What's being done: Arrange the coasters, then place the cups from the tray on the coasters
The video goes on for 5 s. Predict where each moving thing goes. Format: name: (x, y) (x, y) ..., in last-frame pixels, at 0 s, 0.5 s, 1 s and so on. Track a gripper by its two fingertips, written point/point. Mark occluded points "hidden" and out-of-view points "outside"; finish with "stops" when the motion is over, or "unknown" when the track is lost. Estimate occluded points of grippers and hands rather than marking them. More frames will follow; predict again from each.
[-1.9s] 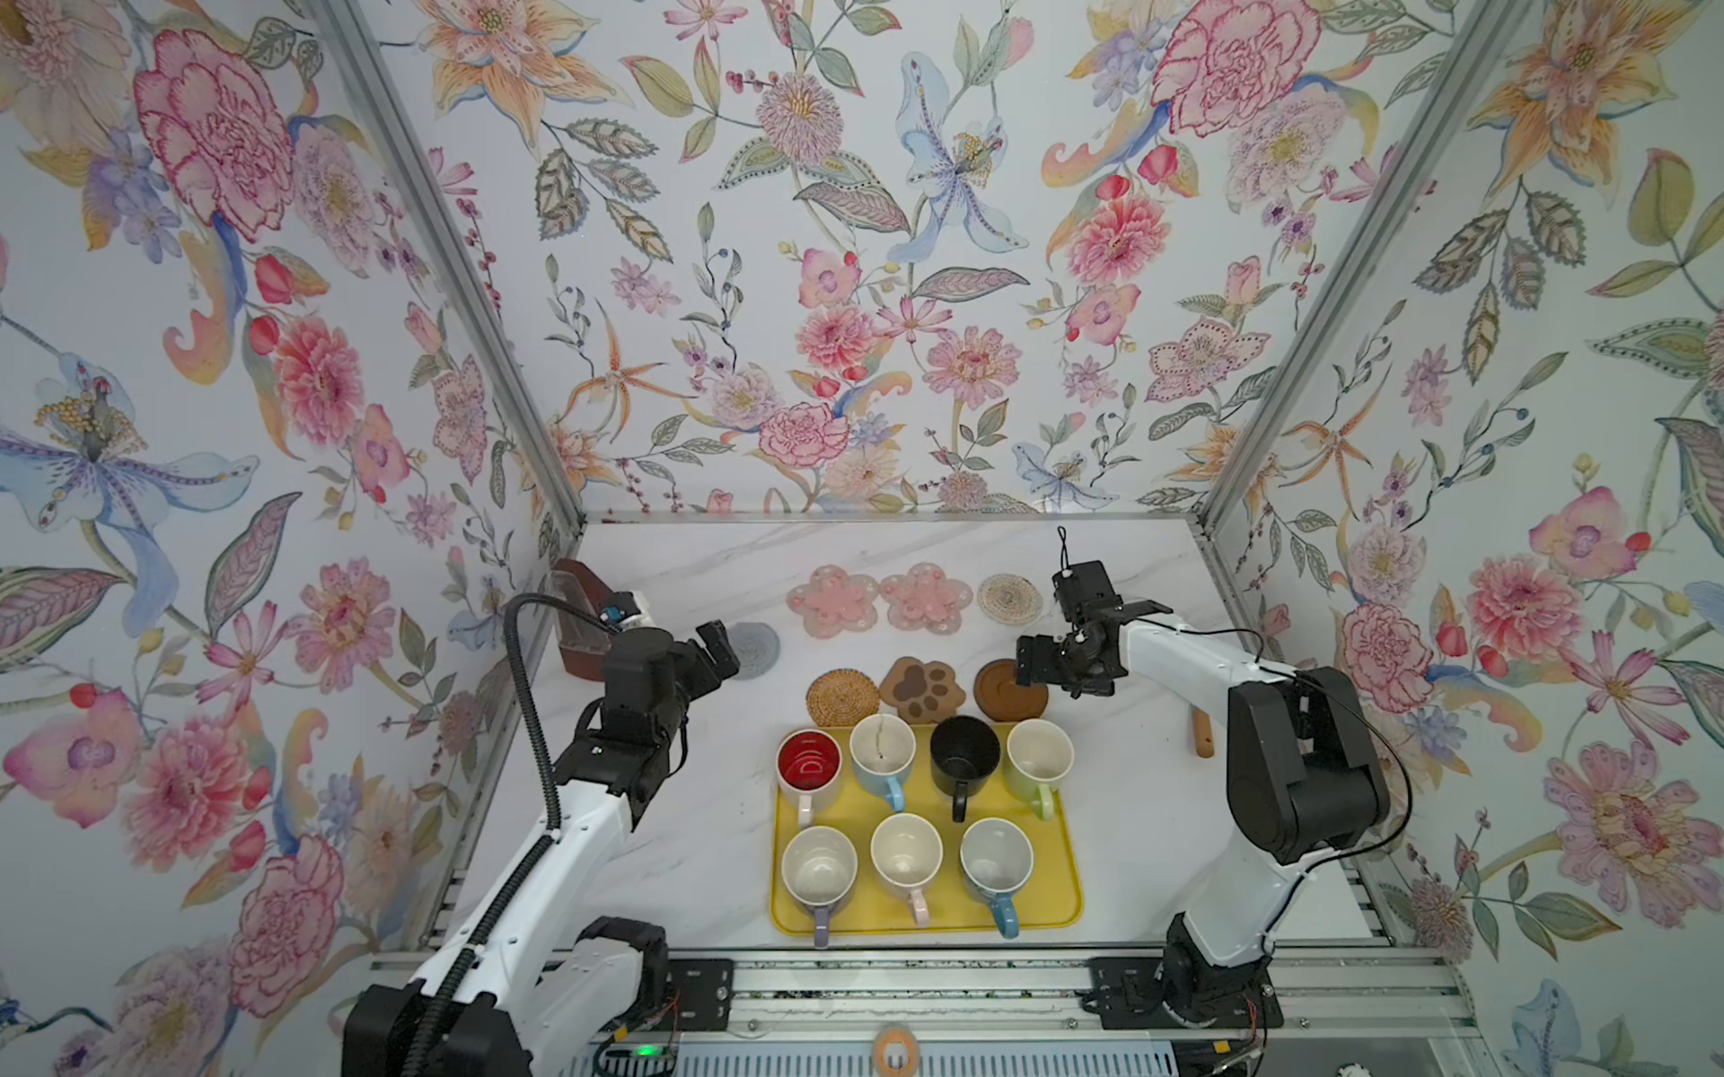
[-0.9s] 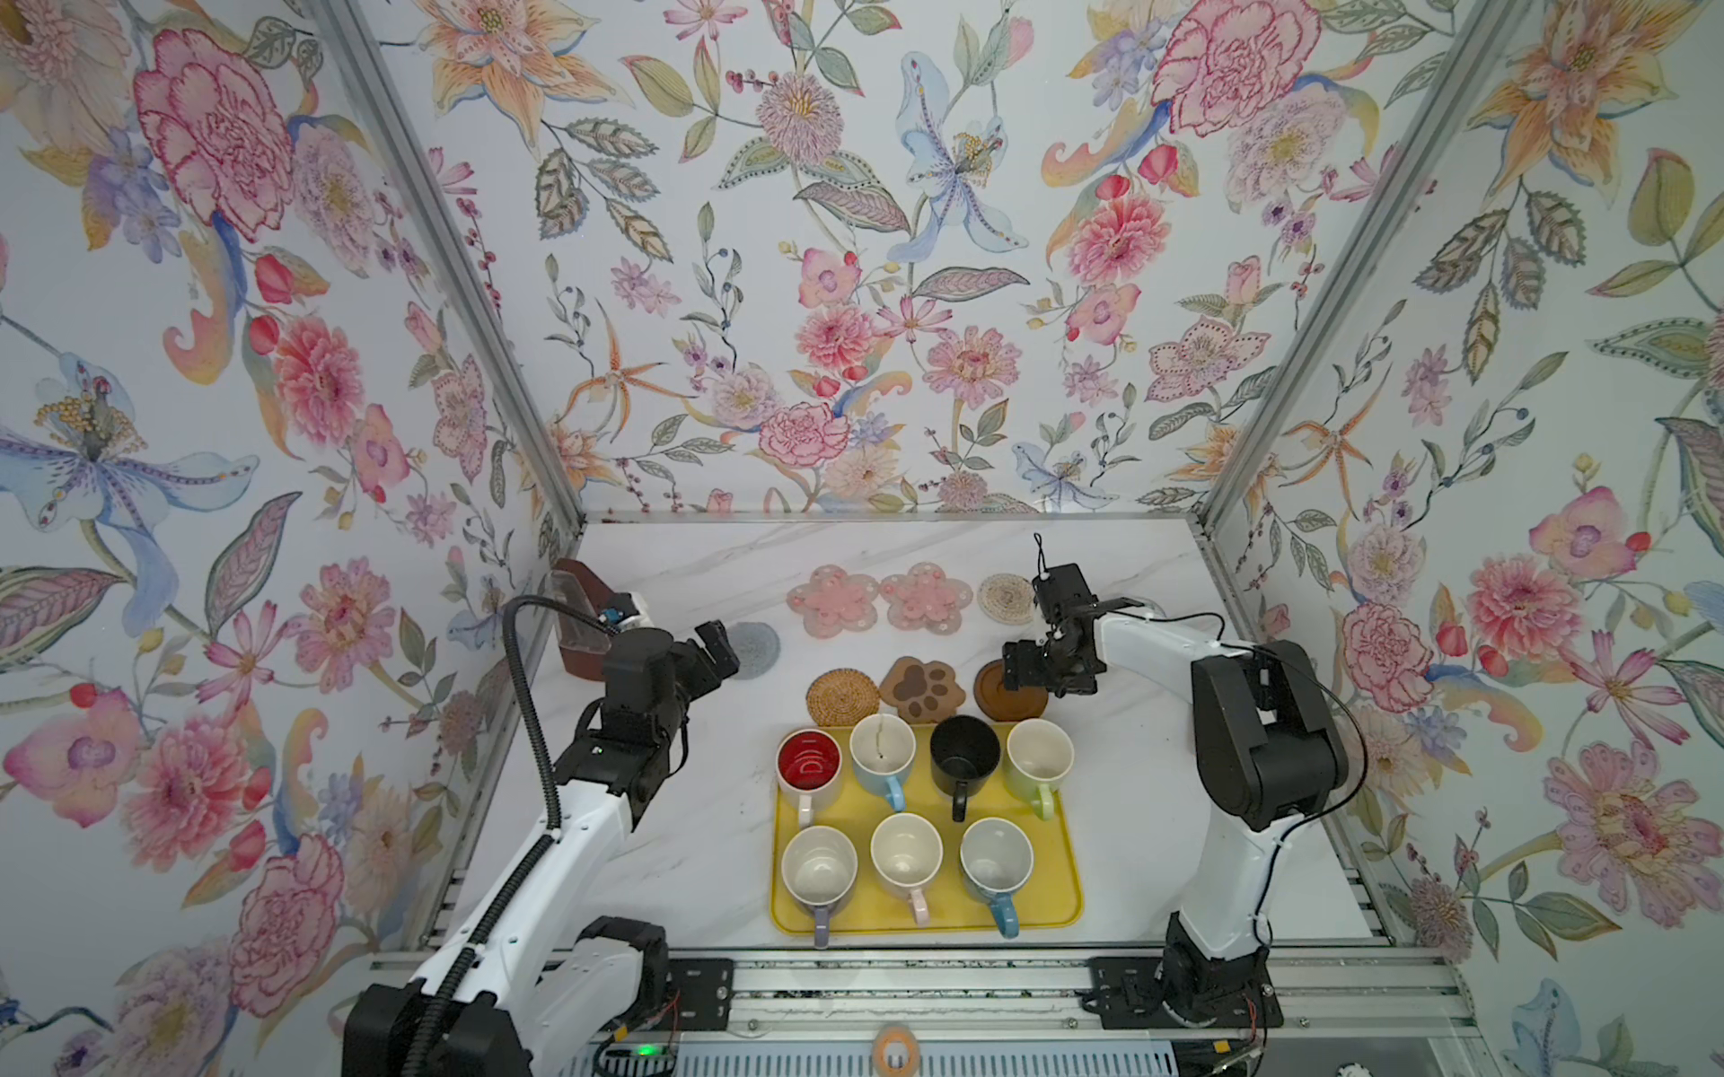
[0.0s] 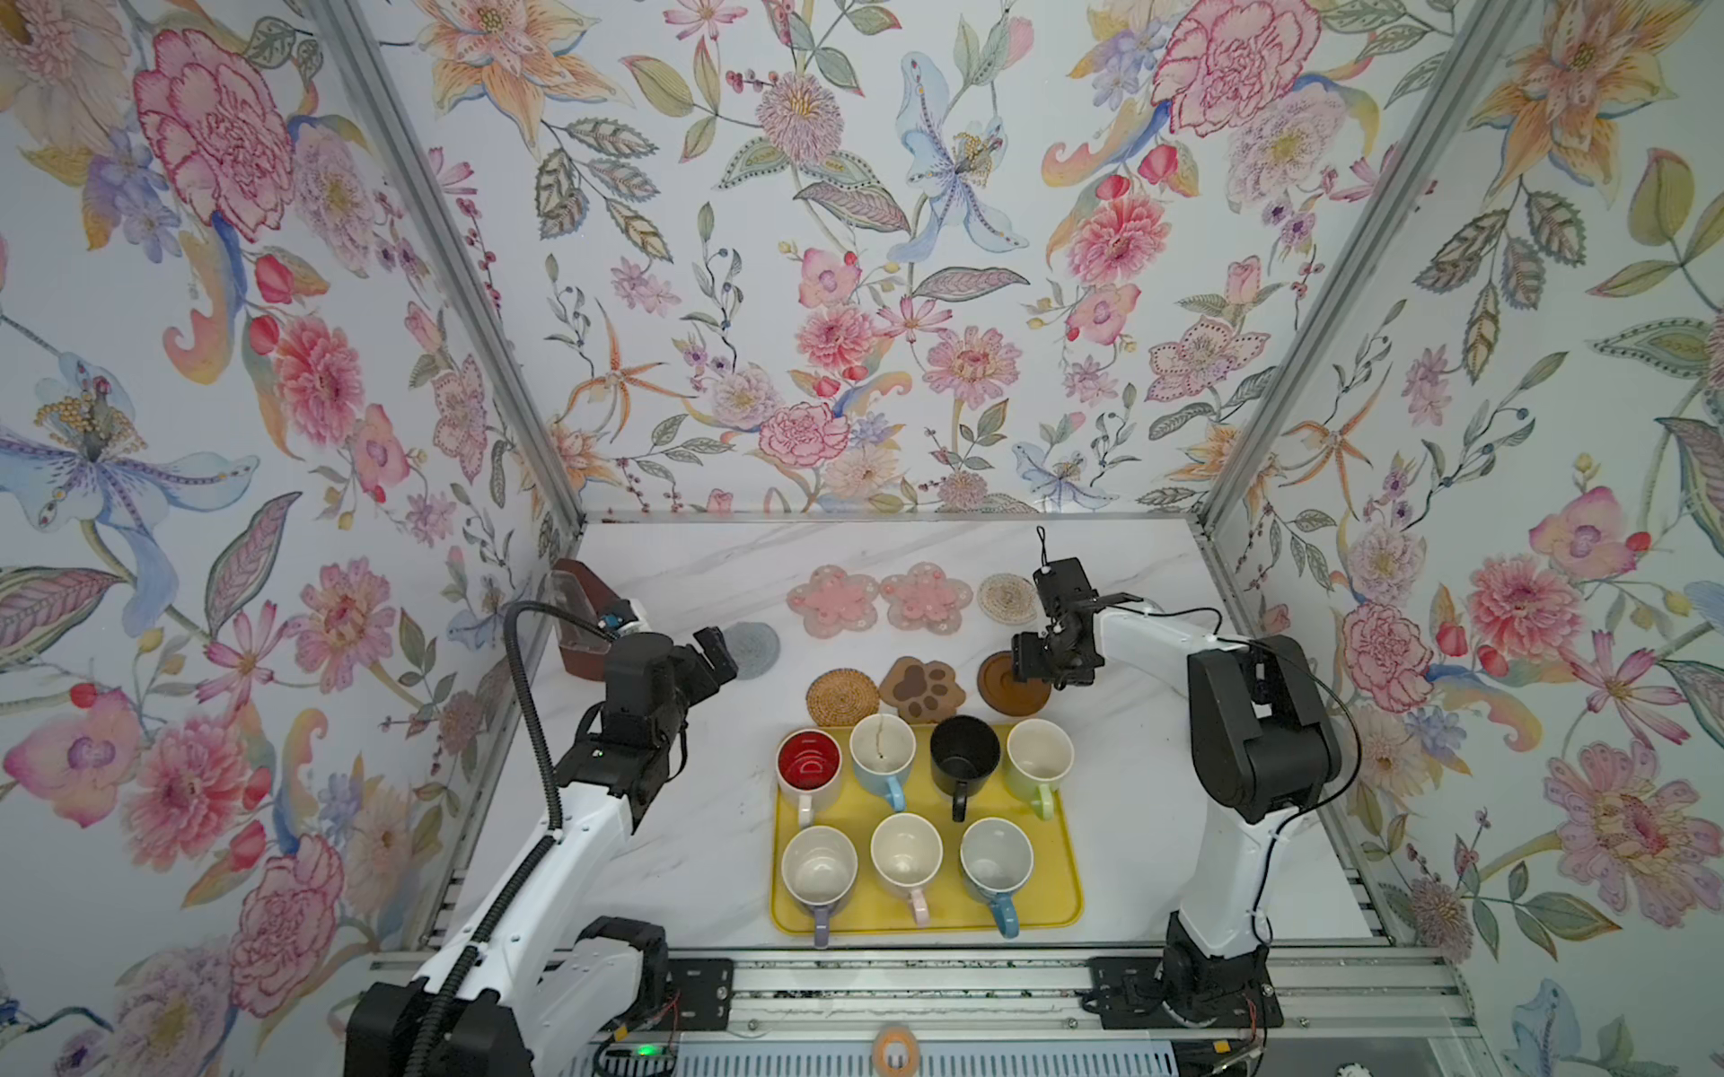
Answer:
right gripper: (1016, 635)/(1016, 676) (1024, 628)/(1026, 667) (1031, 623)/(1031, 661) (1026, 604)/(1024, 646) (1029, 600)/(1026, 644) (993, 606)/(995, 650) (934, 615)/(944, 656) (903, 638)/(919, 673) (894, 648)/(910, 683) (893, 653)/(912, 688) (916, 635)/(932, 673)

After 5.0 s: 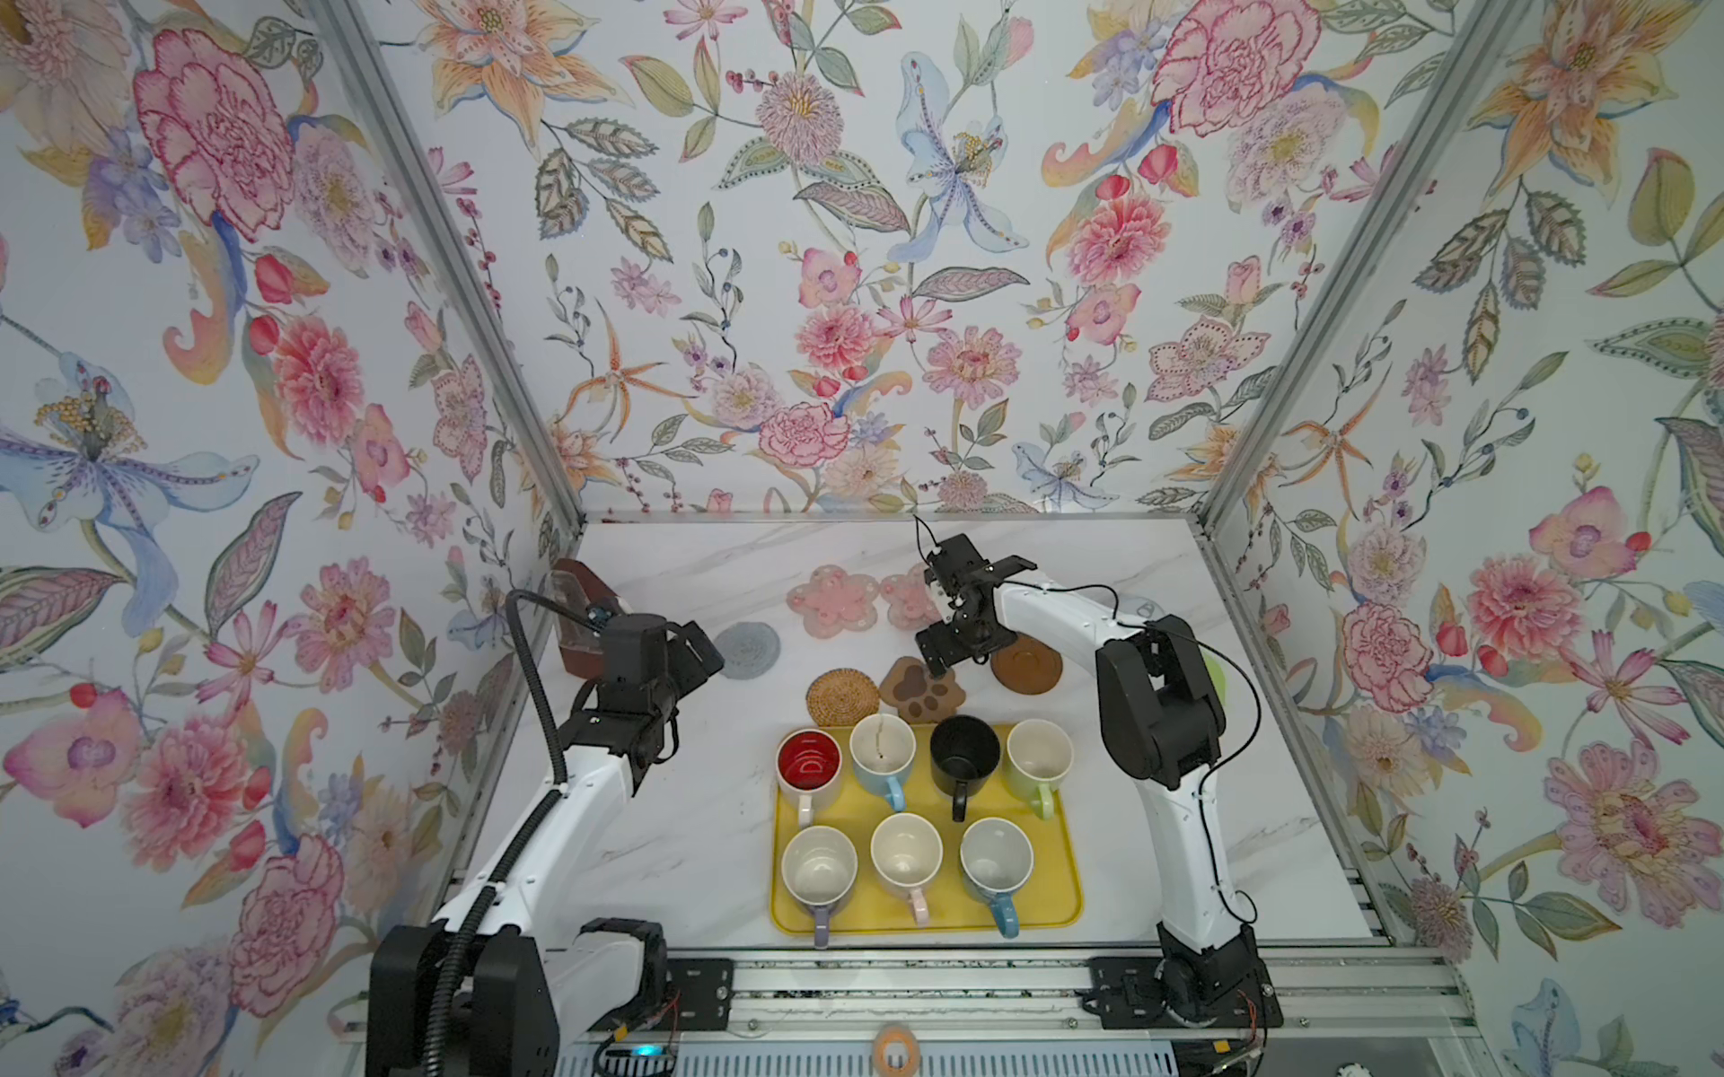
right gripper: (916, 635)/(932, 673) (913, 635)/(929, 673) (890, 640)/(906, 676) (872, 648)/(891, 685) (867, 660)/(888, 694) (878, 654)/(898, 688) (894, 640)/(912, 676) (913, 624)/(927, 662) (912, 625)/(927, 662) (895, 642)/(912, 679) (888, 654)/(907, 689)

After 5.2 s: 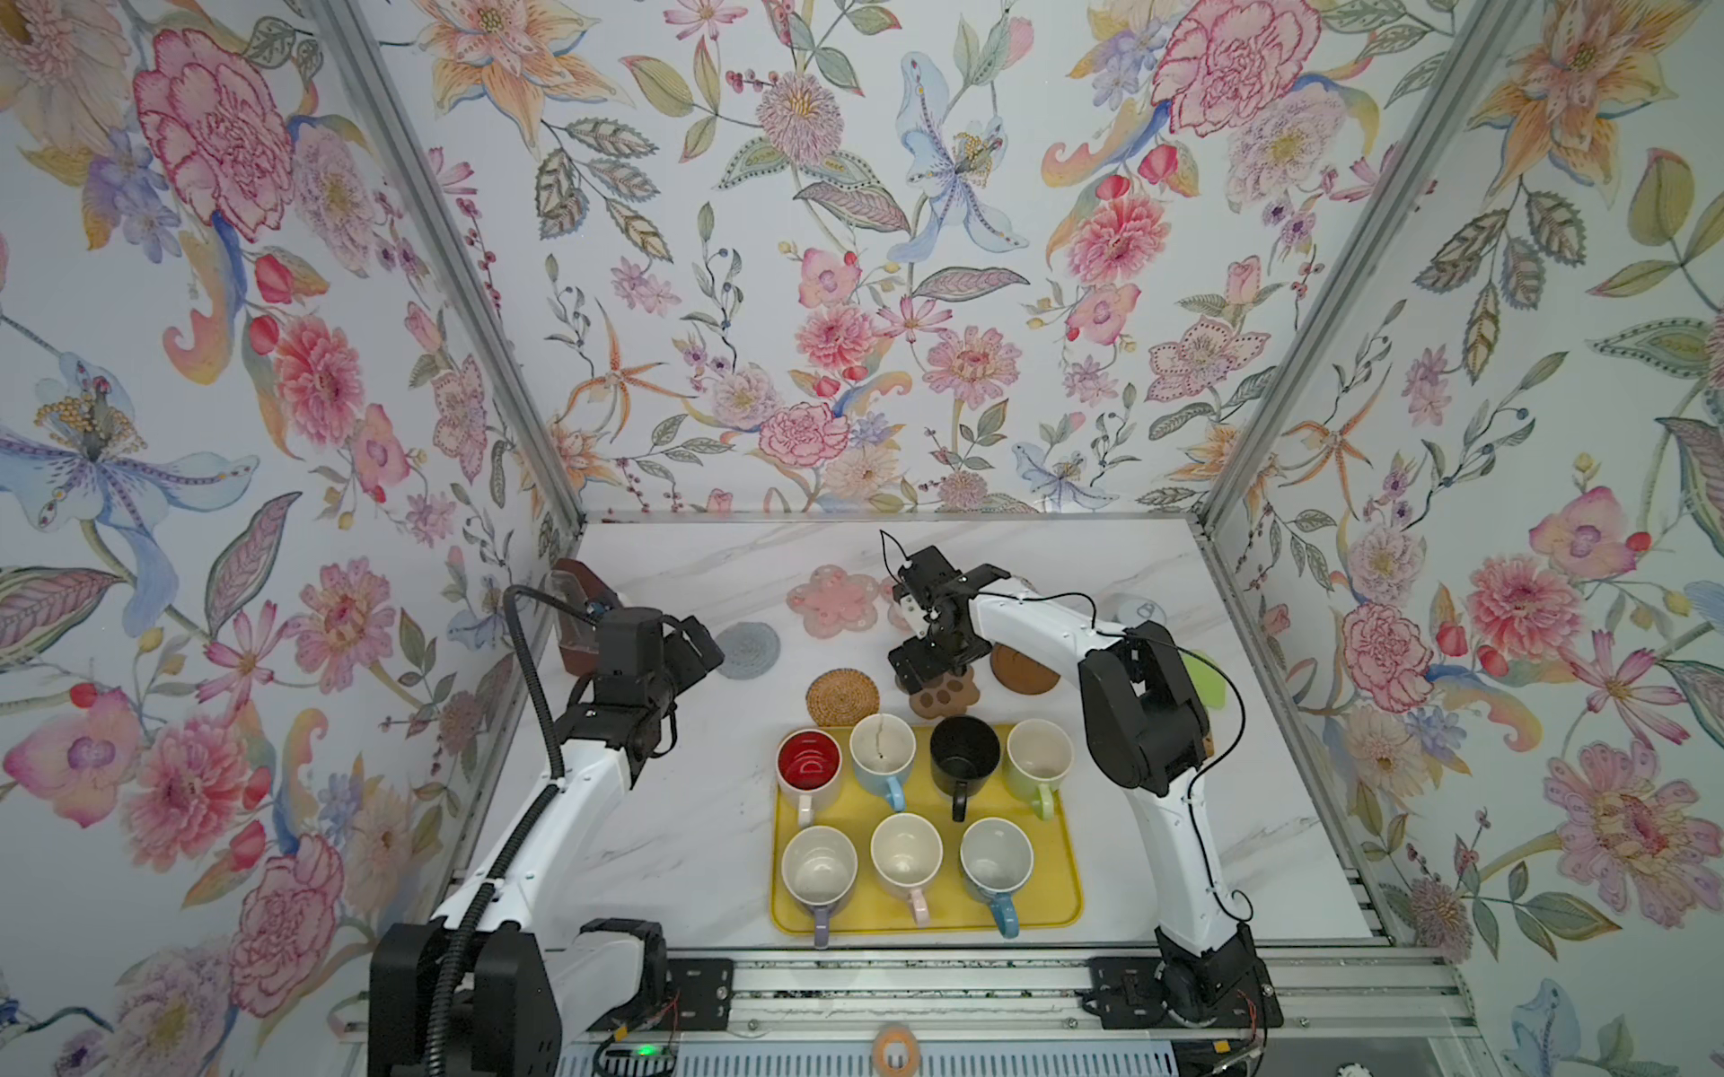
left gripper: (695, 619)/(719, 660) (695, 614)/(719, 654) (695, 614)/(719, 654) (695, 614)/(719, 654) (695, 614)/(719, 654) (709, 611)/(732, 652) (733, 607)/(753, 647) (779, 607)/(794, 648) (818, 645)/(842, 666) (809, 691)/(857, 684) (810, 697)/(859, 687)
right gripper: (889, 654)/(908, 689) (889, 660)/(908, 695) (886, 662)/(905, 697) (884, 665)/(902, 700) (898, 644)/(912, 680) (919, 610)/(927, 650) (941, 572)/(945, 617) (969, 551)/(968, 600) (997, 573)/(993, 621) (1013, 581)/(1008, 627) (1016, 582)/(1010, 627)

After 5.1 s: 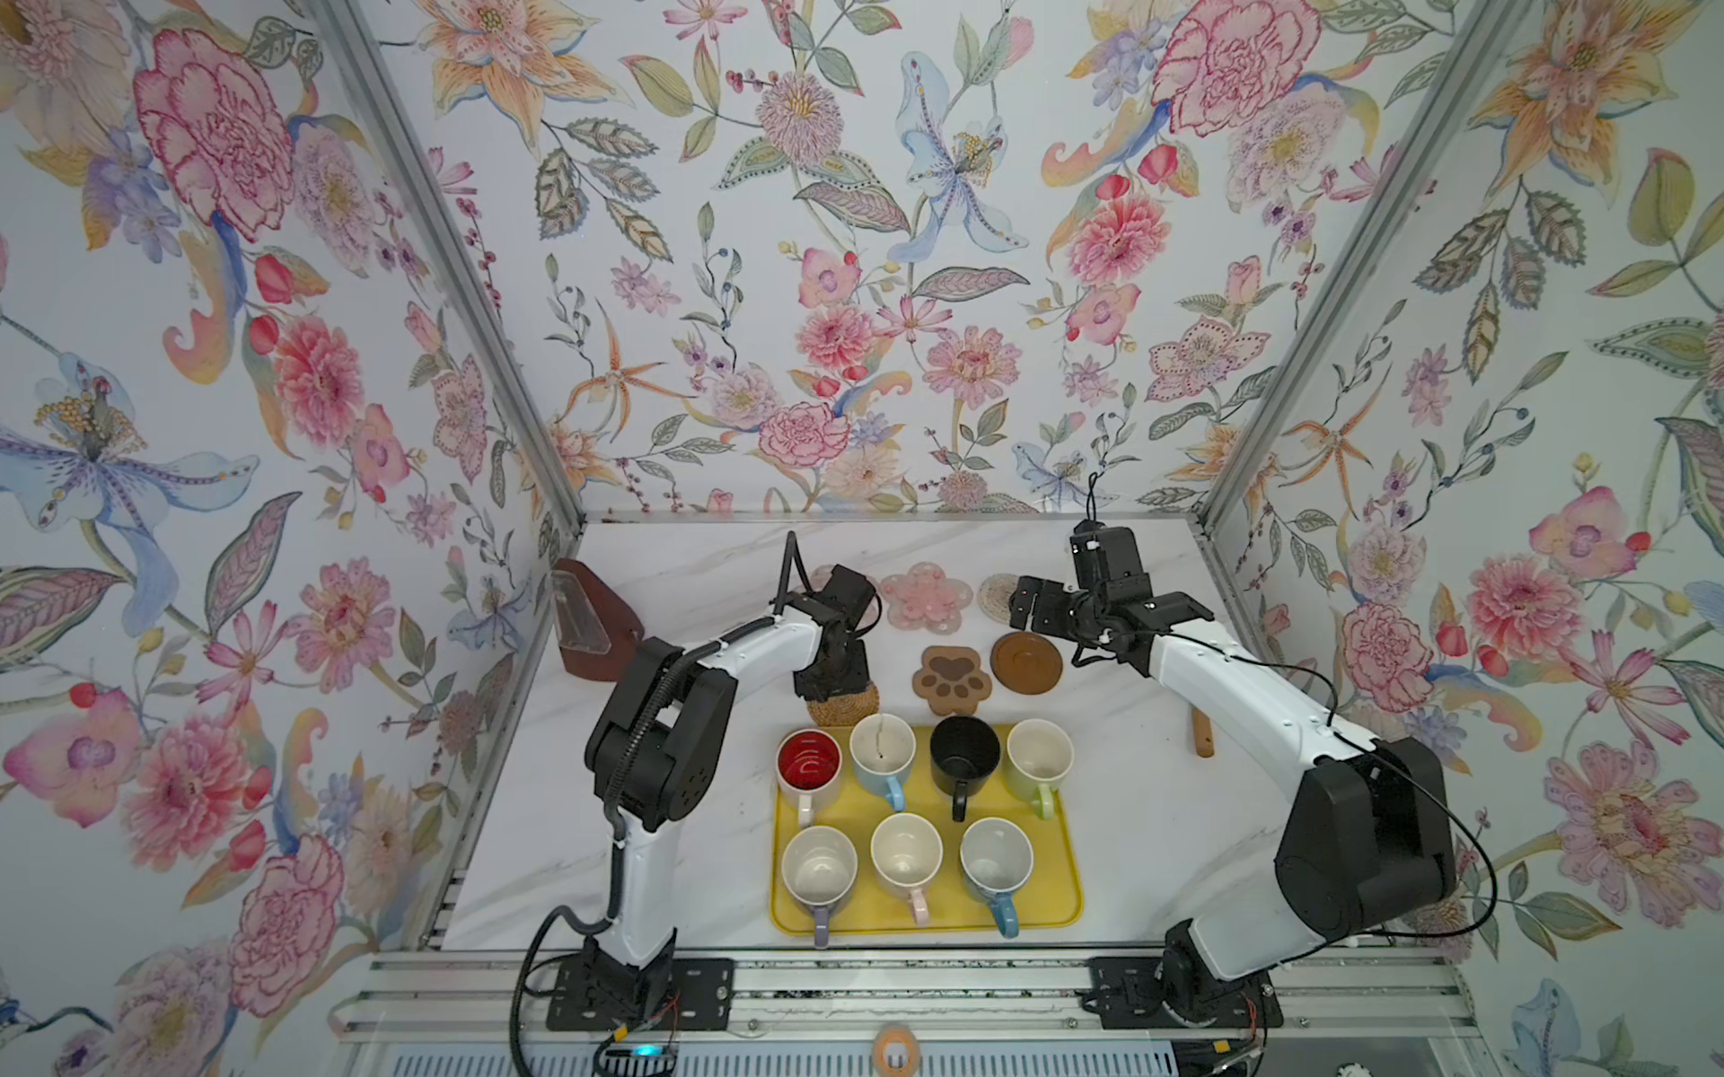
left gripper: (811, 697)/(859, 687) (814, 694)/(859, 683) (815, 679)/(861, 668) (833, 635)/(866, 642) (850, 573)/(856, 616) (787, 612)/(801, 665) (759, 626)/(777, 684) (743, 637)/(766, 694) (734, 645)/(758, 702) (729, 653)/(753, 710) (726, 661)/(751, 715)
right gripper: (1016, 582)/(1010, 627) (1019, 582)/(1013, 628) (1022, 585)/(1014, 631) (1027, 585)/(1019, 631) (1037, 592)/(1029, 639) (1052, 643)/(1044, 696) (1042, 719)/(1039, 772) (1036, 768)/(1037, 818) (1036, 791)/(1048, 815) (1036, 798)/(1054, 801) (1037, 800)/(1053, 800)

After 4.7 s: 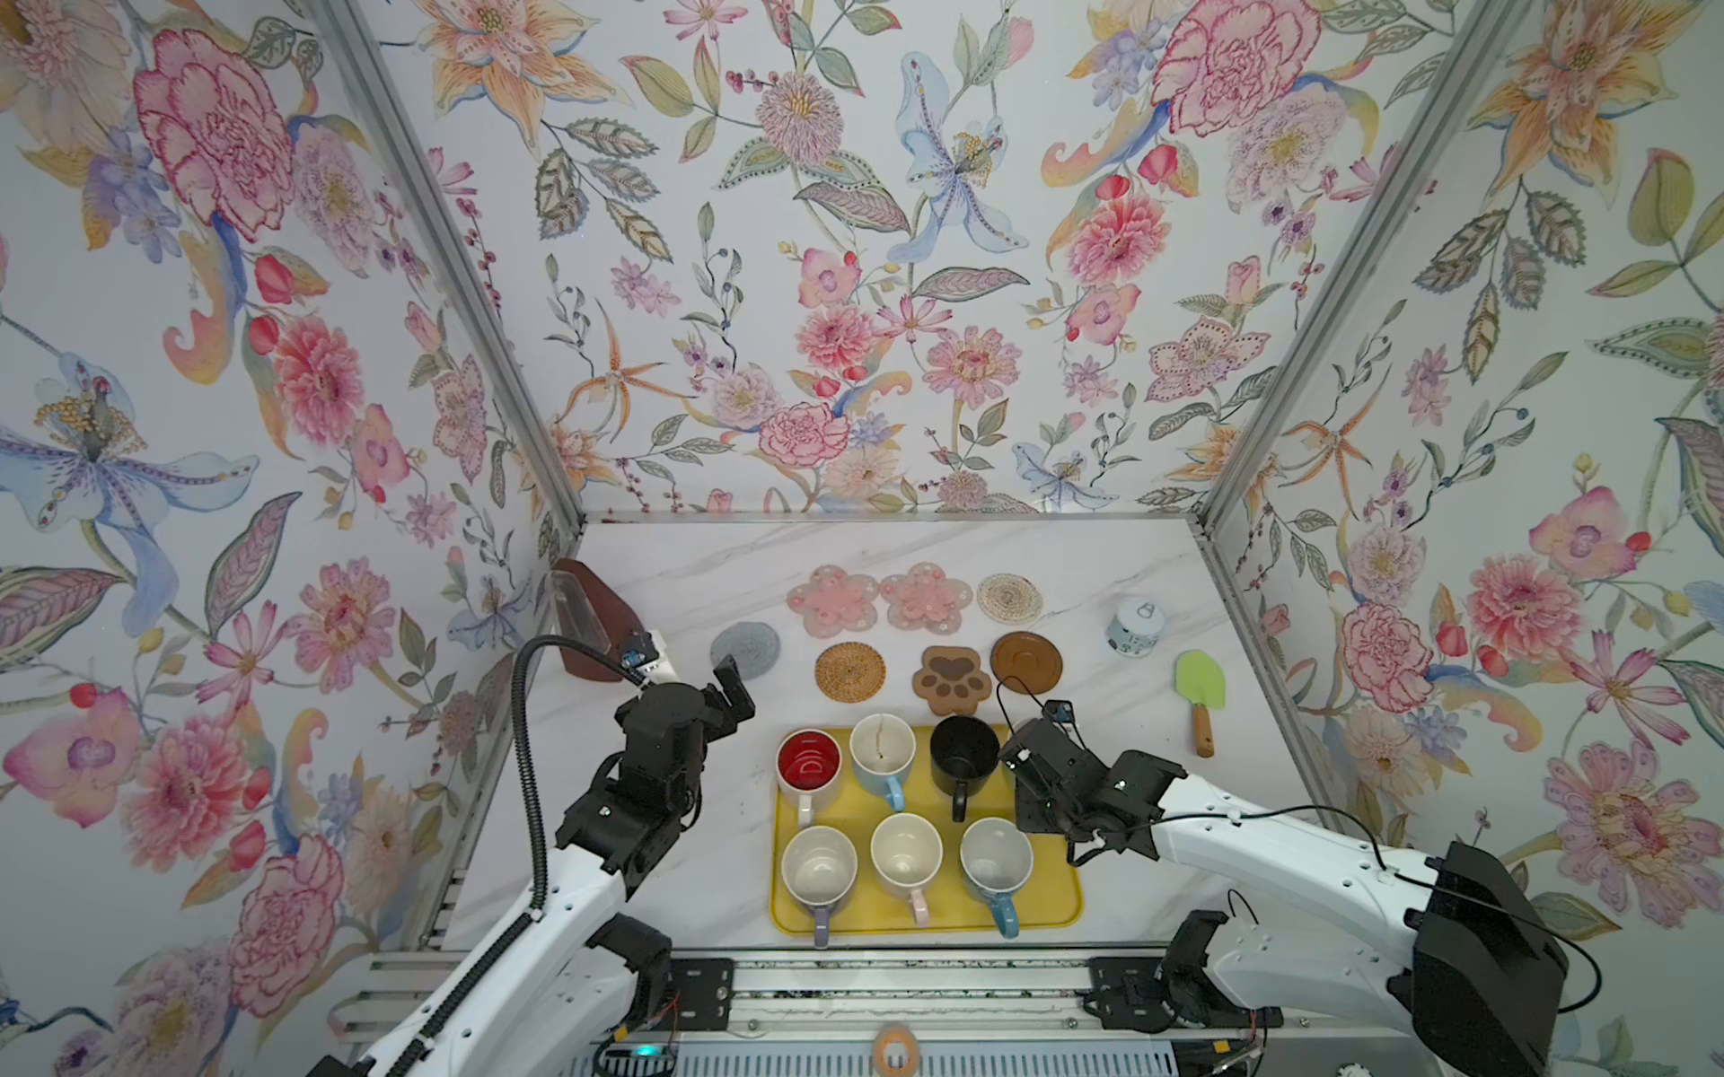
light green mug: (1037, 759) (1040, 750) (1054, 690) (1053, 604) (1038, 583) (1026, 572) stops
left gripper: (727, 657)/(751, 714) (725, 663)/(751, 717) (723, 670)/(748, 724) (715, 682)/(742, 735) (709, 696)/(734, 749) (706, 705)/(730, 757) (706, 705)/(730, 757) (706, 707)/(730, 758) (711, 708)/(735, 759) (729, 708)/(745, 759) (785, 779)/(789, 835)
right gripper: (1037, 800)/(1053, 800) (1040, 791)/(1056, 791) (1052, 733)/(1068, 733) (1045, 644)/(1061, 644) (1030, 618)/(1046, 618) (1019, 604)/(1035, 604) (1014, 604)/(1033, 607) (1015, 571)/(1023, 599) (1049, 600)/(1047, 648) (1051, 611)/(1045, 659) (1045, 614)/(1040, 662)

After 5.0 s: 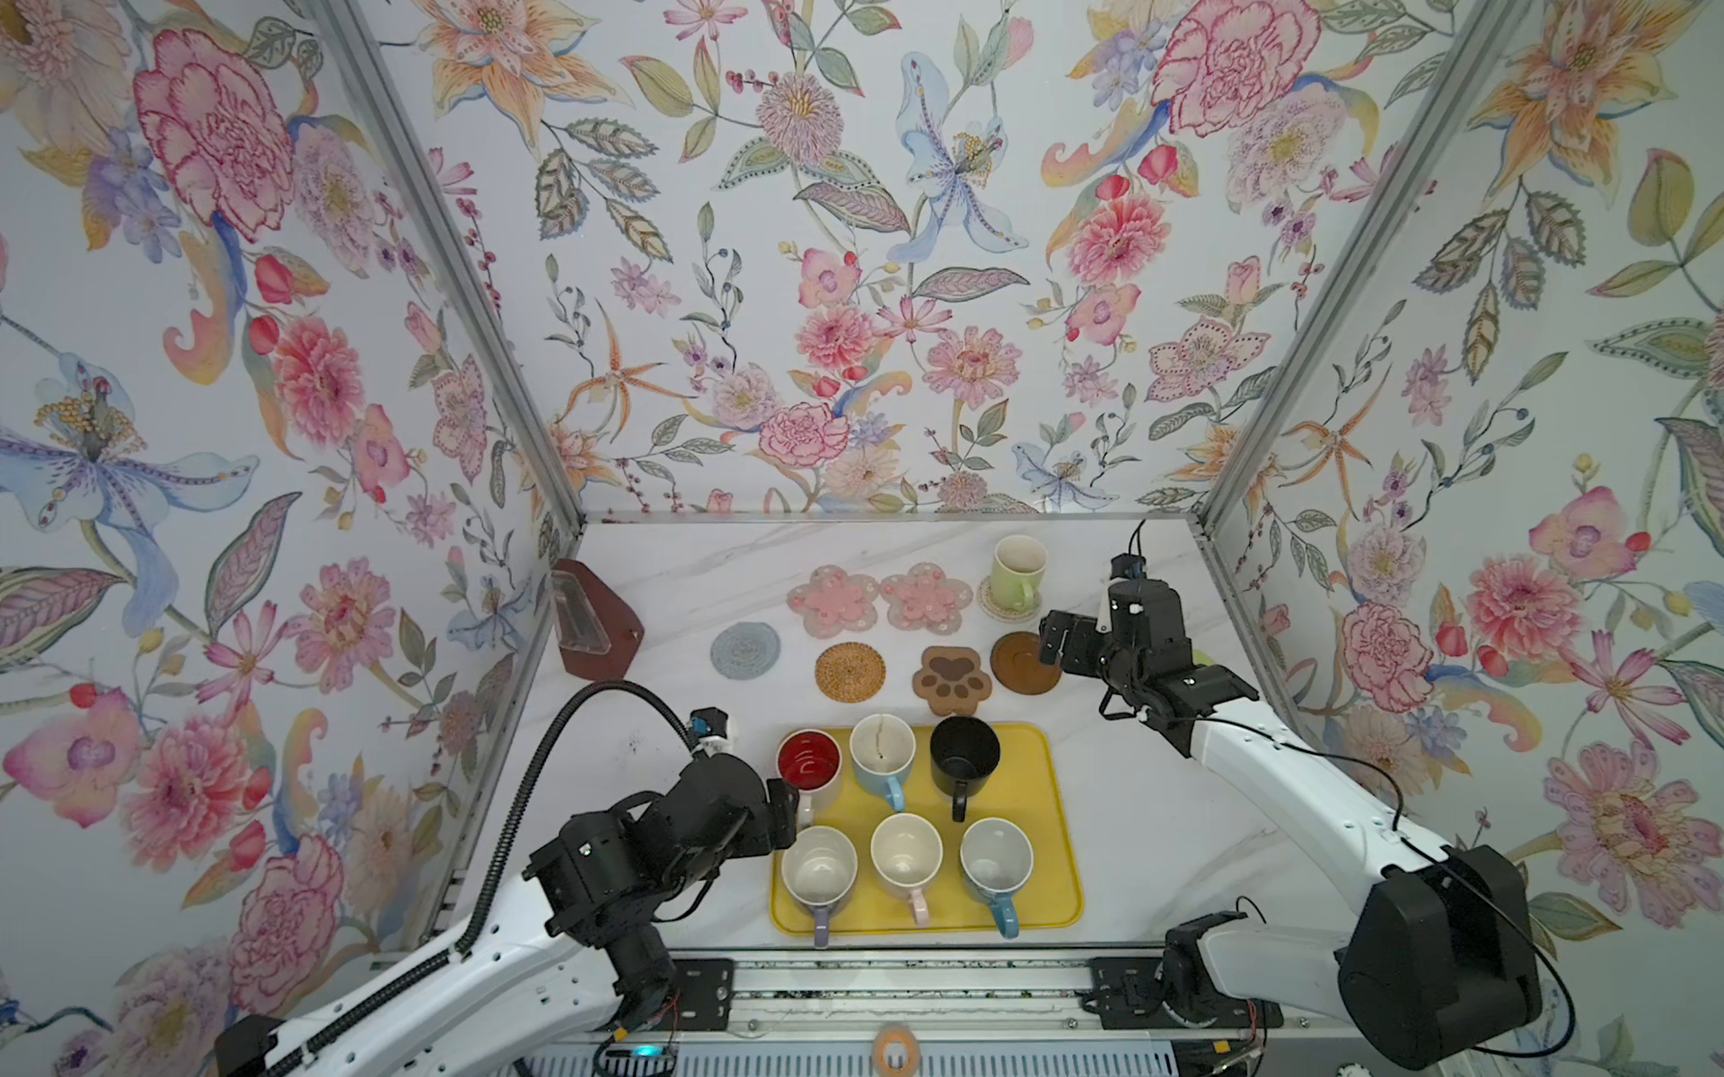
mug with purple handle: (819, 872) (819, 872) (819, 872) (819, 872) (819, 872) (819, 872) (813, 870) (800, 855) (790, 809) (813, 696) hidden
left gripper: (789, 784)/(792, 840) (815, 852)/(810, 914) (833, 917)/(828, 984) (852, 919)/(847, 984) (850, 918)/(844, 964) (835, 926)/(816, 932) (827, 926)/(808, 930) (813, 913)/(794, 916) (801, 875)/(782, 877) (824, 745)/(807, 746) (888, 629)/(872, 629)
right gripper: (1045, 614)/(1040, 662) (1044, 616)/(1039, 665) (1043, 623)/(1037, 672) (1043, 628)/(1037, 677) (1043, 631)/(1037, 679) (1043, 633)/(1037, 681) (1043, 633)/(1037, 681) (1040, 635)/(1034, 684) (1040, 635)/(1034, 684) (1047, 635)/(1042, 686) (1069, 643)/(1065, 696)

